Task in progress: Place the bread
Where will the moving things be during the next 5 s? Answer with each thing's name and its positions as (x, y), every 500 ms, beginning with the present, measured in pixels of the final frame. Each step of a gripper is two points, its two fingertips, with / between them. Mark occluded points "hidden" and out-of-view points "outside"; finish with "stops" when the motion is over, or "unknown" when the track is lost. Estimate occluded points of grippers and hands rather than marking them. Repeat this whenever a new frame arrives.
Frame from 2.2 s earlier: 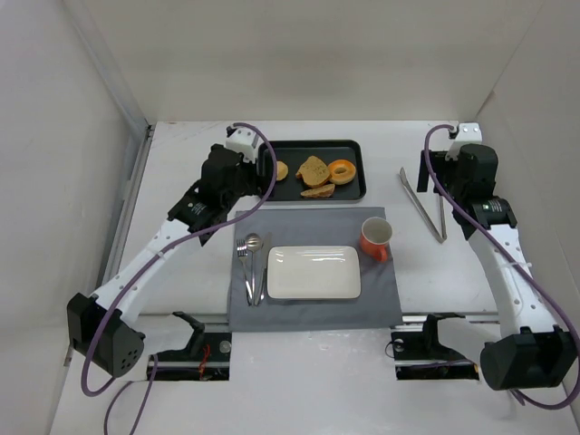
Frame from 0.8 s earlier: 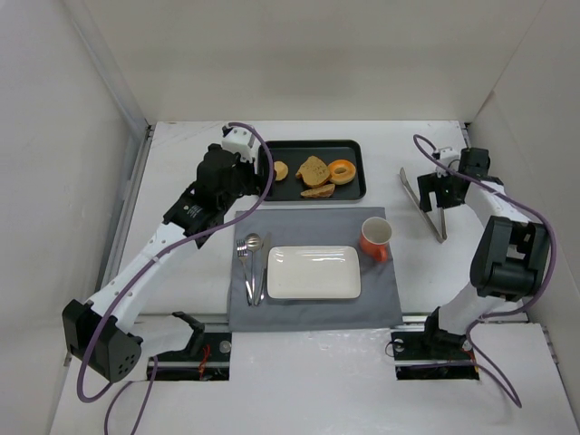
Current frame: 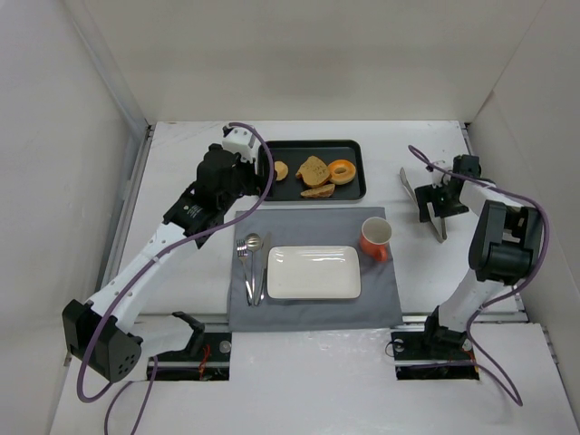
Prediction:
metal tongs: (430, 204) (430, 204) (430, 204) (431, 202) (437, 194) (407, 159) (363, 143) (340, 165) stops
robot's right gripper: (421, 220)/(446, 214) (424, 220)/(449, 214) (424, 218)/(447, 212) (428, 217)/(442, 214) (433, 207)/(445, 205) (433, 182)/(446, 178) (358, 151)/(367, 144) (344, 172)/(352, 167) (348, 175)/(356, 171) (349, 176)/(358, 171) (351, 179)/(355, 177)

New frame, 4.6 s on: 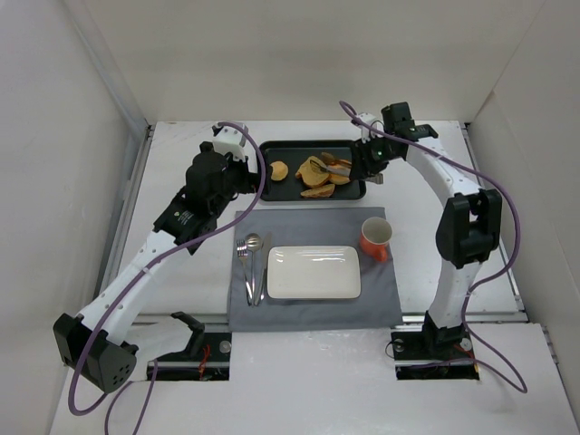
metal tongs: (346, 169) (343, 165) (339, 168) (339, 215) (343, 255) (348, 253) (353, 225) (358, 189) (357, 185) (353, 188) (346, 189)
large bread slice: (313, 171) (307, 165) (301, 168) (296, 223) (300, 272) (306, 269) stops
robot's right gripper: (350, 178)/(359, 173) (351, 179)/(355, 177) (345, 167)/(349, 163) (352, 225)/(354, 219) (355, 259)/(355, 252) (358, 260)/(359, 246) (356, 239)/(358, 224) (374, 199)/(379, 186) (379, 189)/(382, 177) (376, 195)/(377, 183) (370, 195)/(371, 184)

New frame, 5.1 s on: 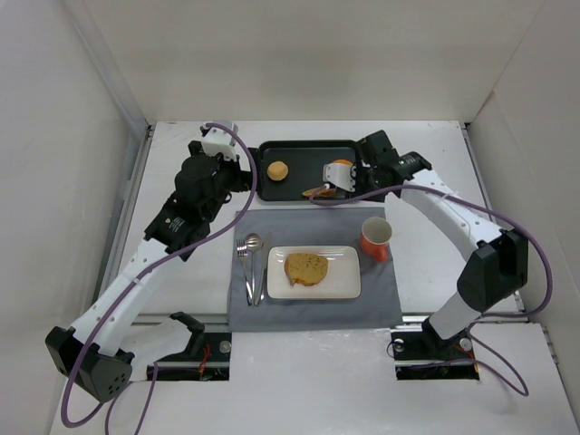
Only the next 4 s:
metal tongs: (345, 188) (343, 188) (351, 196) (359, 245) (360, 259) (364, 259) (386, 221) (430, 175) (436, 198)
narrow bread slice: (320, 191) (321, 191) (304, 187) (314, 246) (315, 263) stops
robot's right gripper: (370, 195)/(370, 183) (369, 195)/(369, 187) (372, 194)/(373, 185) (385, 252)/(384, 243) (387, 262)/(384, 250) (387, 261)/(384, 245) (396, 219)/(401, 204) (428, 182)/(441, 178) (432, 207)/(445, 205)

